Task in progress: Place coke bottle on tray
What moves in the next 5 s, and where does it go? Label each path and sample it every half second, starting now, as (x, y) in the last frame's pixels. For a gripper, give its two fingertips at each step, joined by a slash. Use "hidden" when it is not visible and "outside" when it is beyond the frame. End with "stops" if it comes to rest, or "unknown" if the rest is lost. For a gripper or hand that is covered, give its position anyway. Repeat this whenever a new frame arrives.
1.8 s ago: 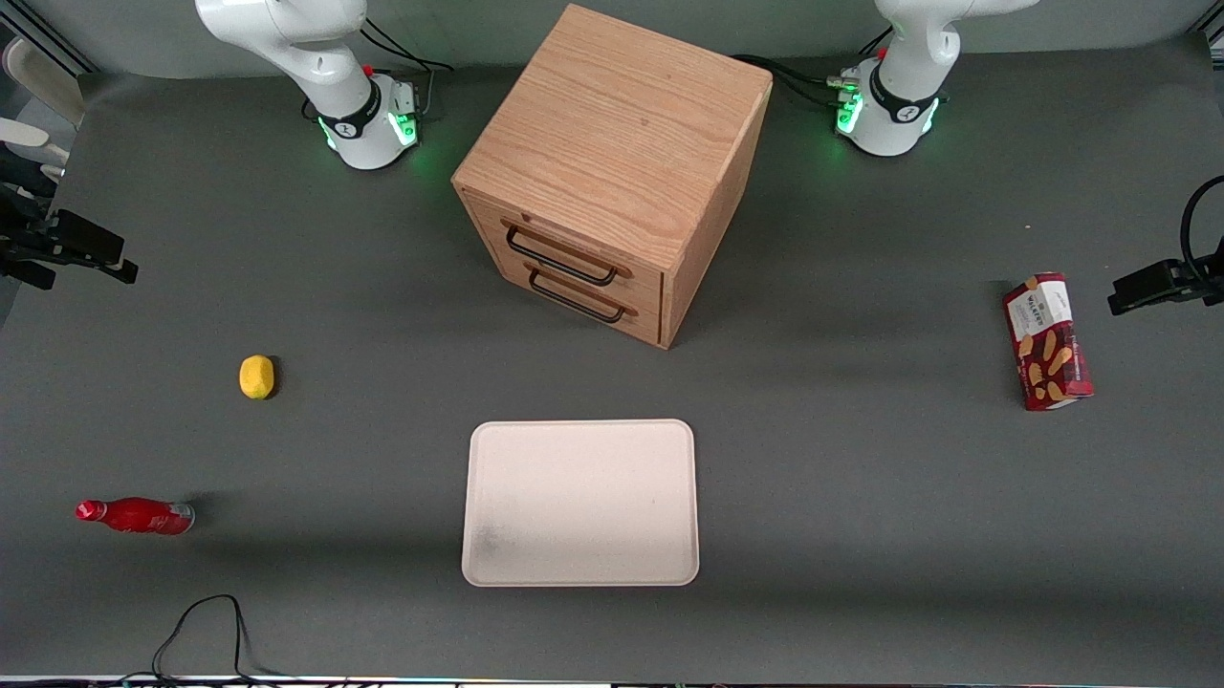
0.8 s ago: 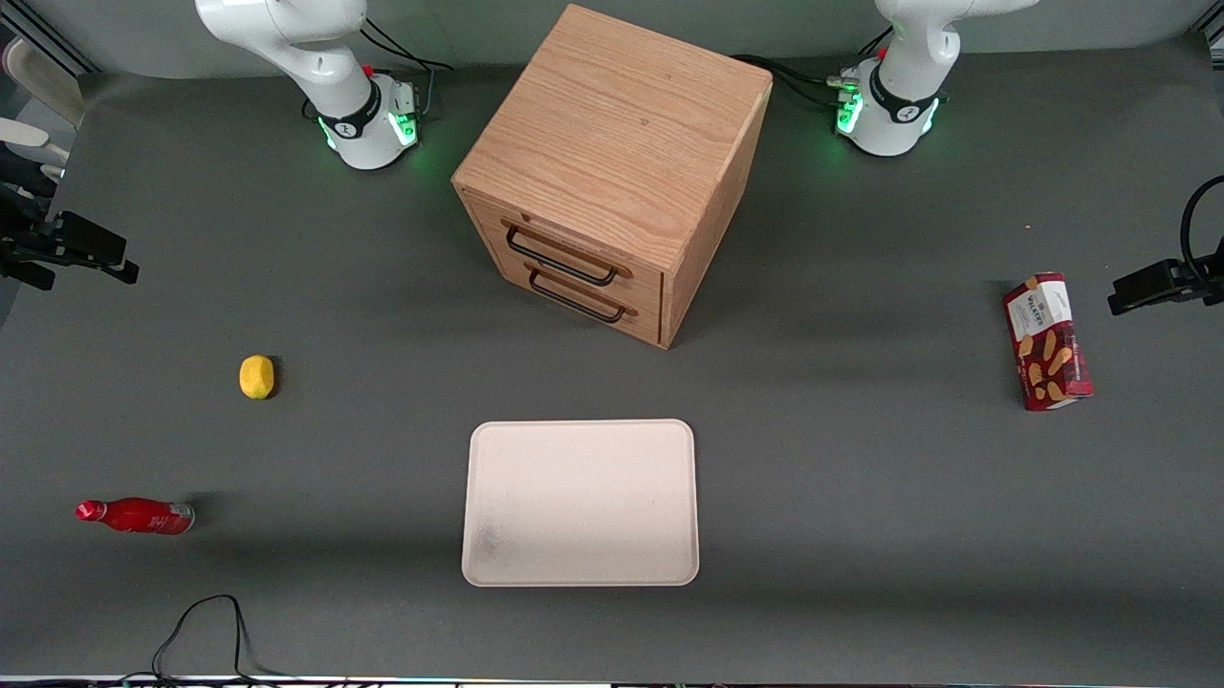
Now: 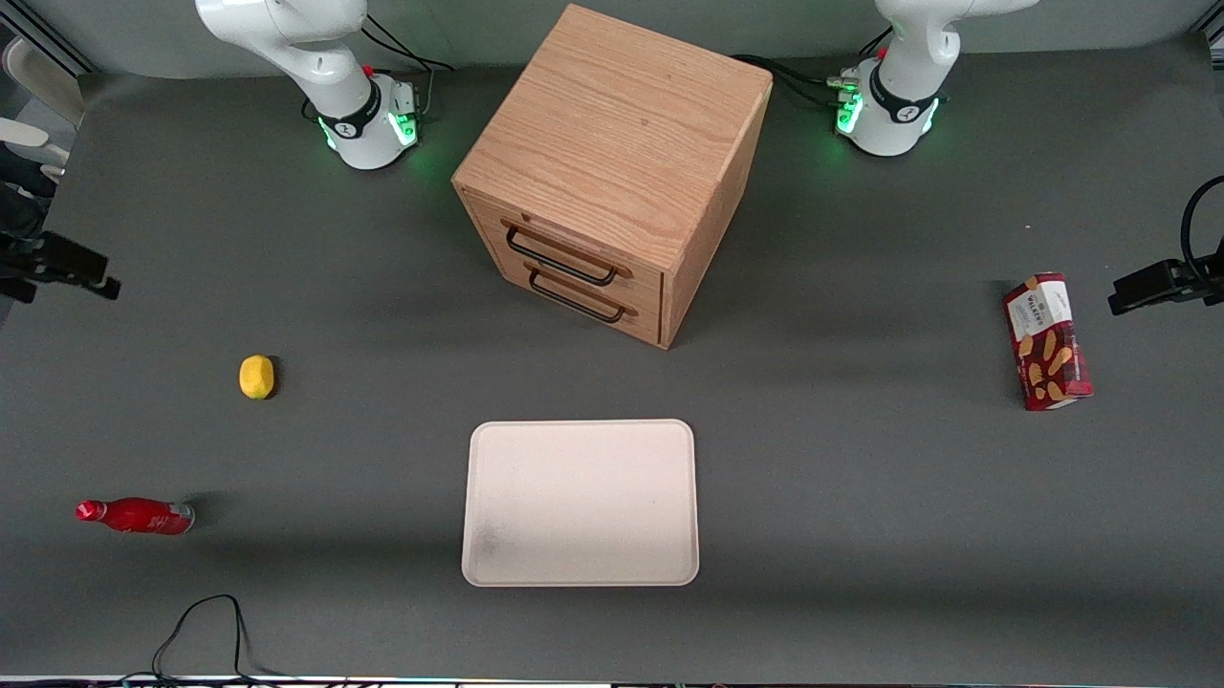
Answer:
red coke bottle: (141, 516) (141, 516) (141, 516) (141, 516) (141, 516) (141, 516) (141, 516) (141, 516) (141, 516) (137, 515) (105, 477)
gripper: (36, 297)/(114, 294) outside/(21, 362) outside outside outside/(35, 473) (26, 509)/(87, 495) (56, 518)/(115, 505) (64, 520)/(123, 506) (78, 522)/(128, 510) (95, 519)/(116, 514) (51, 478)/(74, 472)

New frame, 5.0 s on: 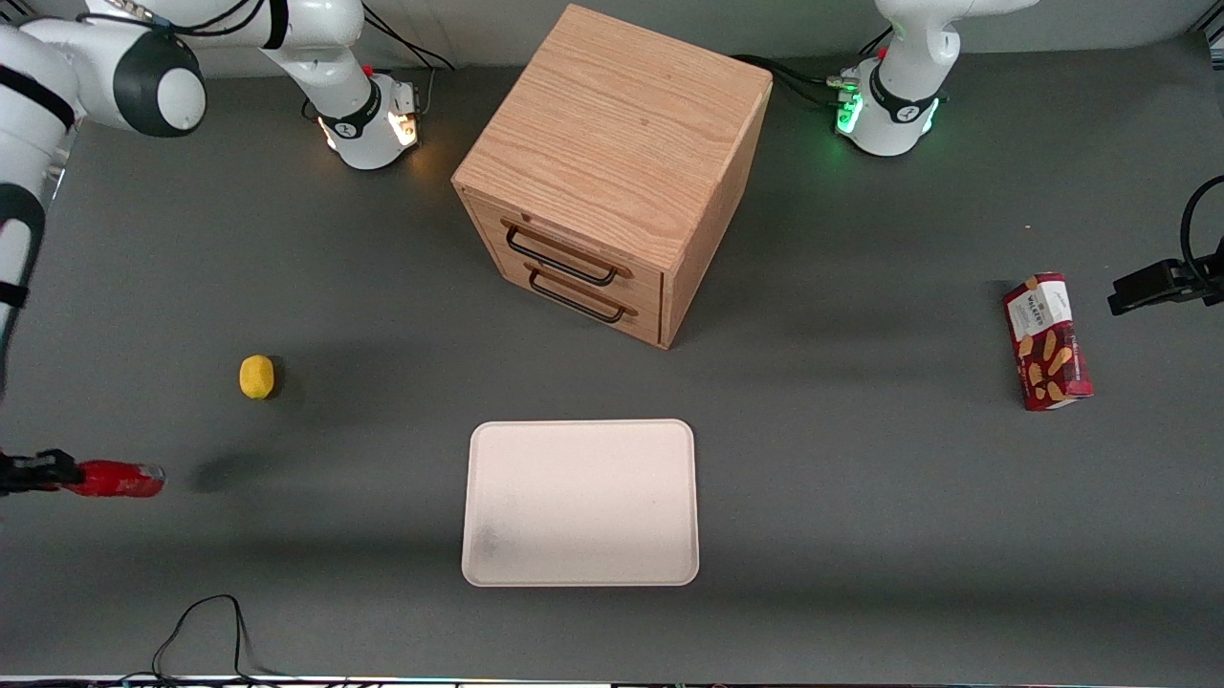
red coke bottle: (105, 478) (107, 453) (108, 428) (188, 409) (385, 398) (448, 431) (481, 480) (489, 503) (492, 518) stops
gripper: (55, 481)/(78, 475) outside outside (136, 410)/(166, 400) (348, 382)/(376, 373) (408, 420)/(434, 412) (456, 477)/(479, 471) (466, 505)/(487, 499) (464, 513)/(490, 506) (413, 481)/(478, 466) (247, 356)/(327, 349)

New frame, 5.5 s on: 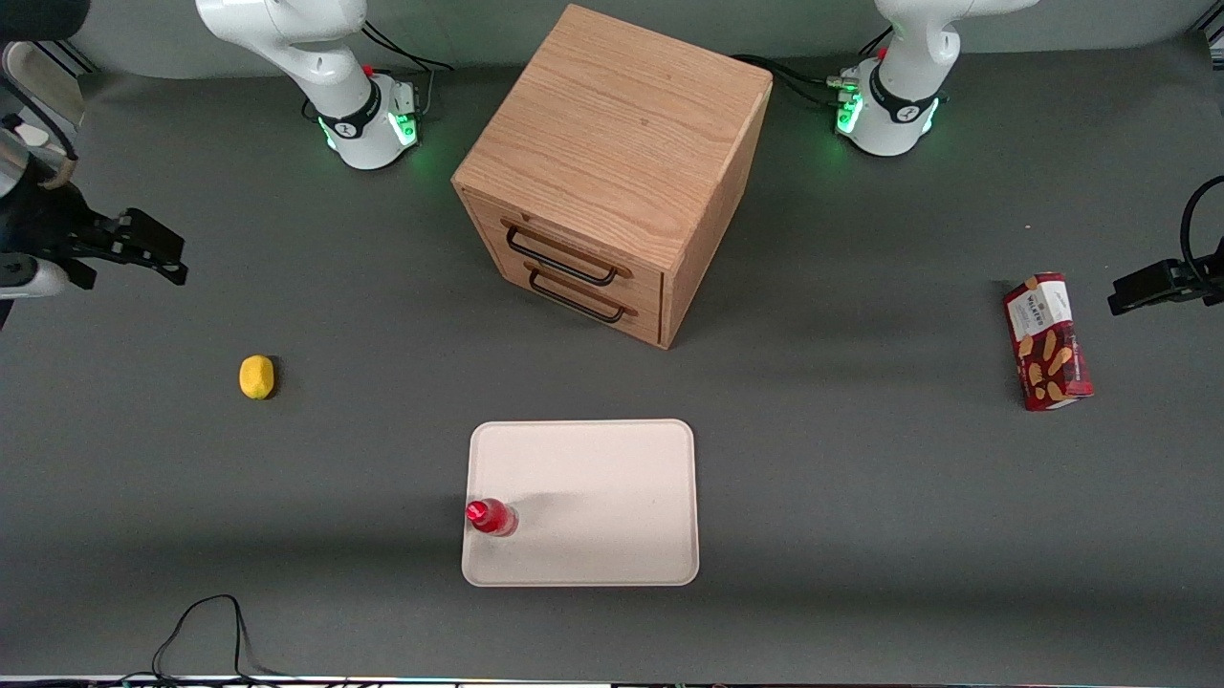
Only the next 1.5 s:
gripper: (97, 282)/(180, 278) (62, 284)/(139, 277) stops

